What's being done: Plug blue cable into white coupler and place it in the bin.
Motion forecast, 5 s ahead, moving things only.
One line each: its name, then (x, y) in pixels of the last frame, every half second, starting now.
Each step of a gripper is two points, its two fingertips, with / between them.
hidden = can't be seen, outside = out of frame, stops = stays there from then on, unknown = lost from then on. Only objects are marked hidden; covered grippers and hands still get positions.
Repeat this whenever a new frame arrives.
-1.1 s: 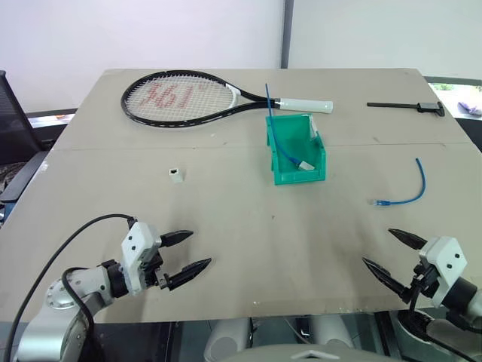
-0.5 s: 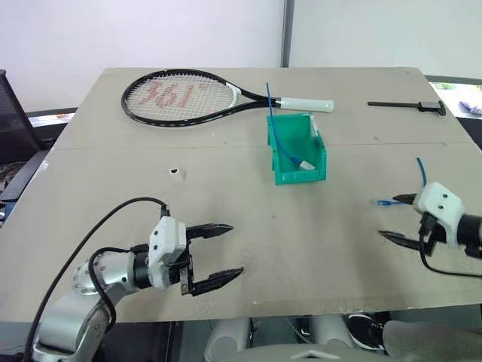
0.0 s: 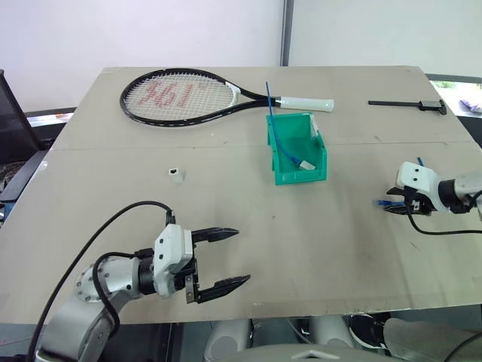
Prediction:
blue network cable: (409, 193) (396, 199) (318, 208) (314, 207) (314, 207) (323, 200) (342, 183) (347, 166) (347, 162) (346, 156) (339, 158)
left gripper: (240, 232)/(251, 276) (238, 227)/(250, 271) (228, 222)/(242, 262) (233, 208)/(245, 244) (264, 207)/(269, 235) (289, 205)/(291, 219) (300, 191)/(301, 199) (300, 178)/(301, 188) (298, 176)/(301, 189) (272, 175)/(281, 203) (210, 169)/(223, 190)
right gripper: (386, 193)/(383, 209) (363, 203)/(361, 208) (289, 213)/(288, 224) (297, 199)/(293, 236) (338, 210)/(324, 249) (350, 218)/(328, 248) (330, 214)/(308, 226) (305, 180)/(301, 184) (305, 180)/(302, 184) (300, 183)/(297, 187) (296, 185)/(293, 188)

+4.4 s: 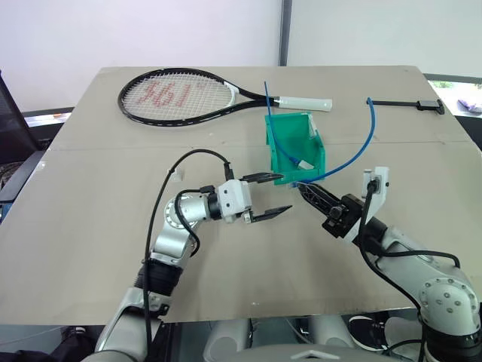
blue network cable: (347, 155) (340, 158) (334, 160) (341, 152) (347, 144) (328, 135) (295, 144) (261, 154) (247, 159) (235, 167) (234, 160)
small white coupler: (175, 175) (175, 175) (175, 175) (201, 179) (233, 185) (259, 199) (261, 204) (262, 210) (263, 211) (263, 212) (264, 207)
left gripper: (284, 176)/(292, 206) (222, 170)/(234, 193) (160, 165)/(176, 179) (197, 173)/(208, 186) (237, 181)/(243, 191) (268, 196)/(270, 205) (269, 201)/(272, 211) (270, 206)/(273, 217) (270, 207)/(274, 219) (270, 208)/(273, 219) (273, 205)/(275, 215)
right gripper: (300, 183)/(297, 186) (296, 184)/(293, 188) (292, 186)/(289, 189) (297, 182)/(294, 186) (302, 178)/(300, 182) (293, 181)/(290, 185) (279, 190)/(277, 195) (266, 199)/(264, 205) (264, 202)/(262, 208) (260, 204)/(259, 210) (285, 162)/(274, 198)

